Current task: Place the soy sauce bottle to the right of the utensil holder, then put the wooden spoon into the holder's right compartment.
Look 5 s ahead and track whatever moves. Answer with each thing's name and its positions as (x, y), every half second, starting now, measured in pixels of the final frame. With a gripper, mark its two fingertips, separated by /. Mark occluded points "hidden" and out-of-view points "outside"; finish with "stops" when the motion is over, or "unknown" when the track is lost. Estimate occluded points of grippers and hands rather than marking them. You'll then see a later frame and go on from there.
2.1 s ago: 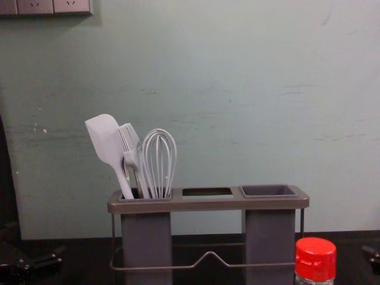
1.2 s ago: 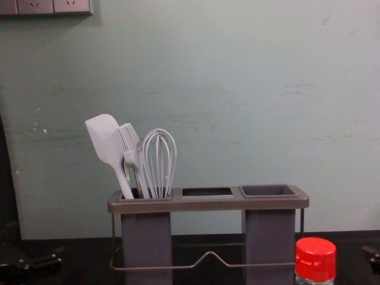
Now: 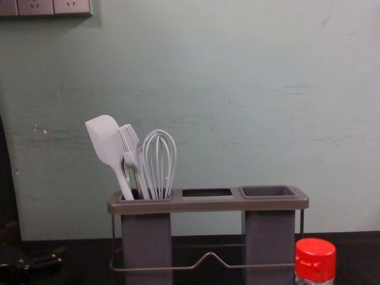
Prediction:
soy sauce bottle with red cap: (315, 267) (315, 267) (315, 267) (315, 267) (315, 267) (315, 267) (315, 267) (327, 262) (340, 256) (356, 255) (376, 255)
robot's right gripper: outside outside outside outside/(368, 254) outside/(319, 243) (261, 278)/(299, 239) (265, 273)/(296, 241) (275, 263)/(290, 248) (283, 252)/(297, 237) (348, 214)/(362, 204) (365, 201)/(379, 193)

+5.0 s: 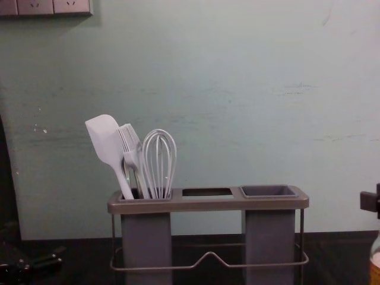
soy sauce bottle with red cap: (376, 255) (362, 241) (343, 239) (341, 240) (341, 241) (345, 241) stops
robot's right gripper: (365, 201)/(379, 193) (333, 196)/(347, 190) (317, 191)/(331, 185) (315, 195)/(329, 189) (315, 196)/(329, 190) (311, 197)/(332, 188) (305, 201)/(340, 185) (305, 201)/(340, 185) (305, 201)/(340, 184) (309, 182)/(345, 166) (326, 165)/(364, 149)

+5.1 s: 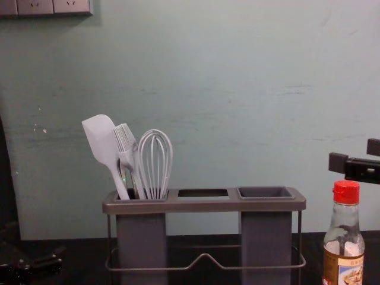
robot's right gripper: (332, 163)/(369, 147) (339, 199)/(369, 176) outside/(322, 246) outside outside outside outside outside outside outside outside

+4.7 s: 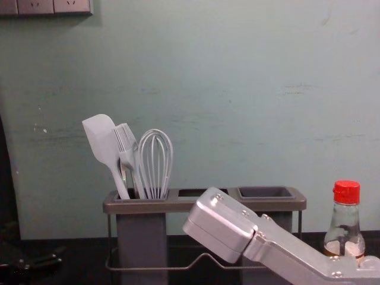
wooden spoon: hidden hidden hidden (268, 184) (260, 143) (247, 105) (239, 94) (236, 97) (238, 107) (243, 118) (251, 132)
robot's right gripper: outside outside outside (175, 195)/(210, 166) (200, 92)/(237, 79) (194, 62)/(232, 52) (195, 51)/(231, 43) (194, 56)/(230, 47) (198, 65)/(233, 56) (200, 76)/(235, 67) (213, 88)/(248, 80)

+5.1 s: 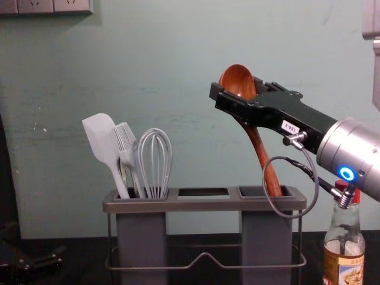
wooden spoon: (253, 134) (255, 147) (252, 165) (248, 182) stops
robot's right gripper: (214, 90)/(249, 83) (216, 103)/(251, 95) (219, 115)/(253, 107) (217, 117)/(253, 109) (215, 117)/(256, 108) (215, 116)/(255, 106) (226, 113)/(266, 101) (284, 127)/(326, 120) (331, 175)/(375, 167) (359, 221)/outside (364, 235)/outside

